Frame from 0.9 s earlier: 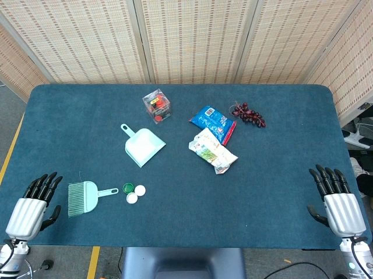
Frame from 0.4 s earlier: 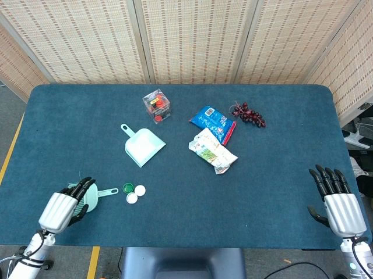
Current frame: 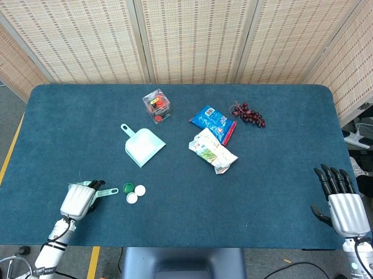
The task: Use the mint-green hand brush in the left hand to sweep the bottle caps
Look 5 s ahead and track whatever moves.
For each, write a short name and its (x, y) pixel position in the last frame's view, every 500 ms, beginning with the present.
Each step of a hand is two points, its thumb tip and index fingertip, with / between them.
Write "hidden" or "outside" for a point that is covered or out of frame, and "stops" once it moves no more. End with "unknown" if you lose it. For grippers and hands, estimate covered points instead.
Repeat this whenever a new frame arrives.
mint-green hand brush: (89, 197) (89, 197) (89, 197) (87, 197) (93, 194) (108, 190) (114, 192) (120, 193) (134, 200) (155, 199) (145, 188)
green bottle cap: (128, 188) (128, 188) (128, 188) (128, 188) (128, 188) (128, 188) (128, 188) (128, 188) hidden hidden (143, 183)
white bottle cap: (140, 190) (140, 190) (140, 190) (140, 190) (140, 190) (140, 190) (140, 190) (140, 190) hidden (171, 185) (171, 185)
white bottle cap: (132, 198) (132, 198) (132, 198) (132, 198) (132, 198) (132, 198) (132, 198) (132, 198) hidden (167, 206) (167, 206)
left robot hand: (99, 199)/(104, 183) (101, 197)/(105, 183) (106, 196)/(110, 183) (104, 195)/(108, 183) (106, 191)/(109, 180) (110, 187)/(110, 177) (115, 190)/(114, 180) (122, 191)/(121, 180) (143, 196)/(143, 186) (155, 197)/(155, 186) (142, 187)/(140, 175)
right robot hand: (312, 206)/(315, 169) (312, 206)/(316, 170) (312, 208)/(316, 170) (312, 208)/(316, 170) (313, 208)/(317, 170) (313, 208)/(317, 171) (313, 209)/(318, 171) (314, 209)/(318, 172) (316, 210)/(320, 172) stops

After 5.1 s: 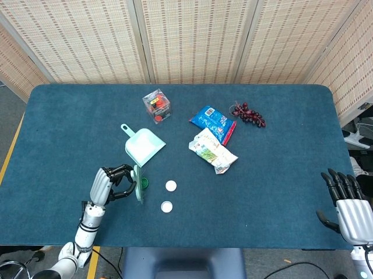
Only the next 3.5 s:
mint-green hand brush: (138, 184) (138, 185) (142, 185) (158, 191) (162, 191) (122, 178) (108, 183) (117, 190)
green bottle cap: (143, 183) (143, 183) (143, 183) hidden (157, 189) stops
left robot hand: (135, 183)/(132, 171) (136, 183)/(133, 171) (139, 182)/(136, 171) (155, 188)/(153, 175) (159, 191)/(158, 178) (121, 179)/(119, 168) (109, 181)/(107, 170) (119, 189)/(120, 176)

